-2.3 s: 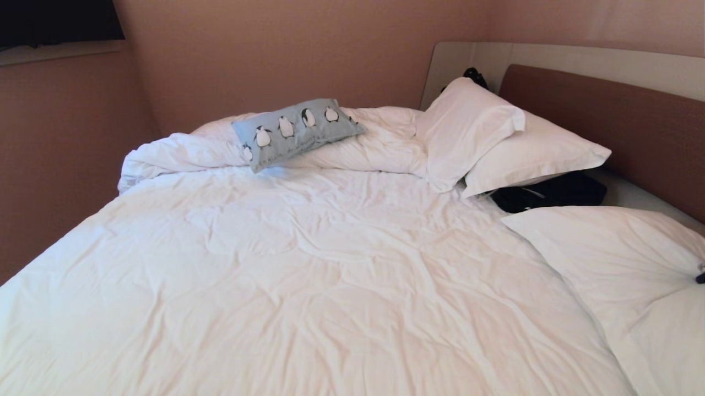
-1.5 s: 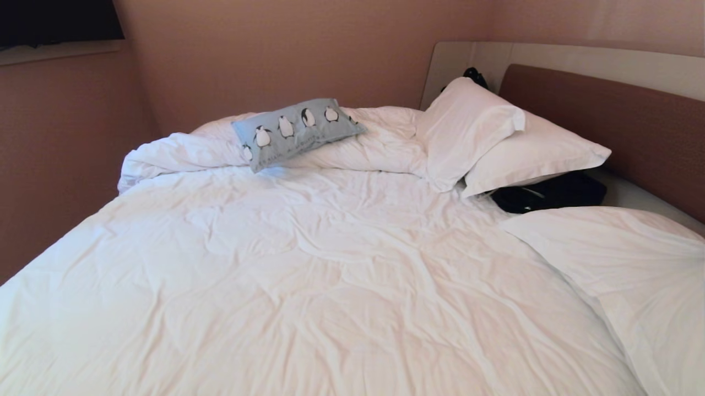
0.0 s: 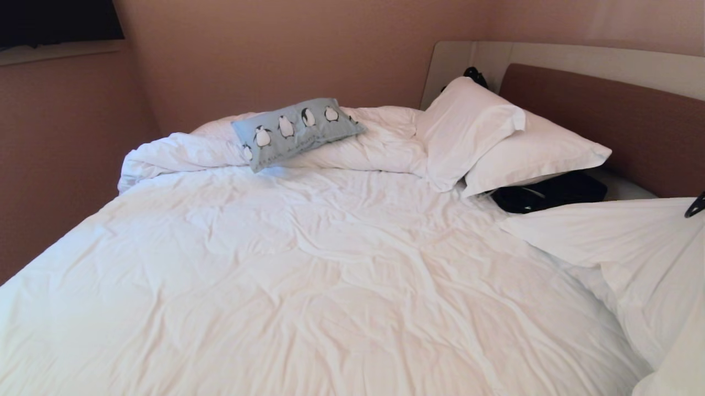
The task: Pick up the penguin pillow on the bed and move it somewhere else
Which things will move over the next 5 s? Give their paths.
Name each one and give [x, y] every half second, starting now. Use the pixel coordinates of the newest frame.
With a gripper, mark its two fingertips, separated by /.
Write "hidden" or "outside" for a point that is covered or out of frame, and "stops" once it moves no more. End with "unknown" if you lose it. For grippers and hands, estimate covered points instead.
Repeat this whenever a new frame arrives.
large white pillow: [649, 271] [650, 266] [650, 266] [645, 275] [636, 291] stops
robot's right gripper: [688, 192]/[688, 192] [692, 179]/[692, 179] [684, 175]/[684, 175] [673, 167]/[673, 167] [673, 163]/[673, 163] [672, 167]/[672, 167] [695, 184]/[696, 184] [525, 151]/[525, 151] outside stops

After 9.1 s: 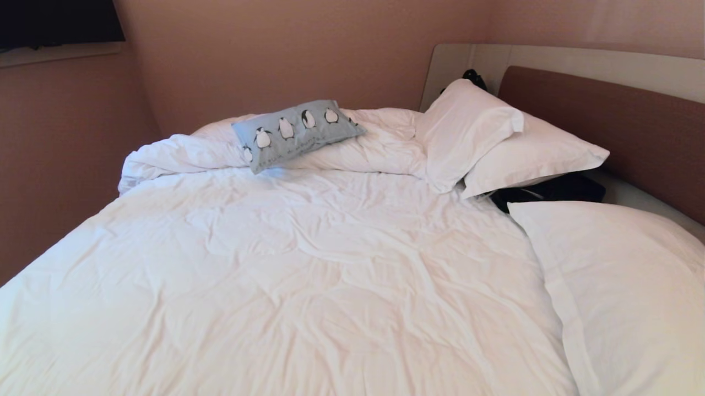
large white pillow: [632, 295] [632, 295] [632, 295] [633, 294] [633, 294] [632, 294] [635, 293] [638, 291] [641, 289] [642, 285] [643, 280]

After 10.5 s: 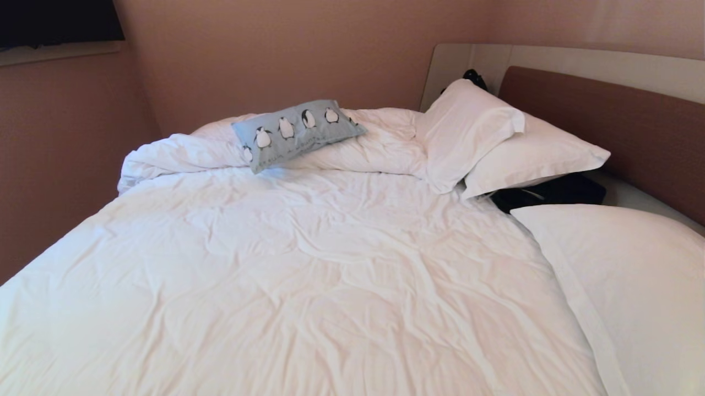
robot's right gripper: outside outside outside outside outside outside outside outside outside [702, 159]/[702, 159] [683, 157]/[684, 157]

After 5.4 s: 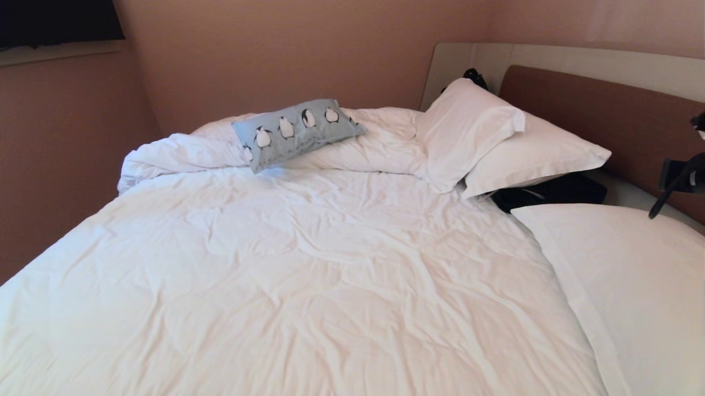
robot's right gripper: [657, 173]/[657, 173] [643, 197]/[644, 197] [629, 212]/[658, 214] [624, 222]/[665, 224] [608, 253]/[647, 251] [602, 270]/[639, 266] [601, 275]/[634, 272] [609, 272]/[628, 270] [616, 263]/[630, 261] [629, 238]/[630, 237] [628, 206]/[628, 206]

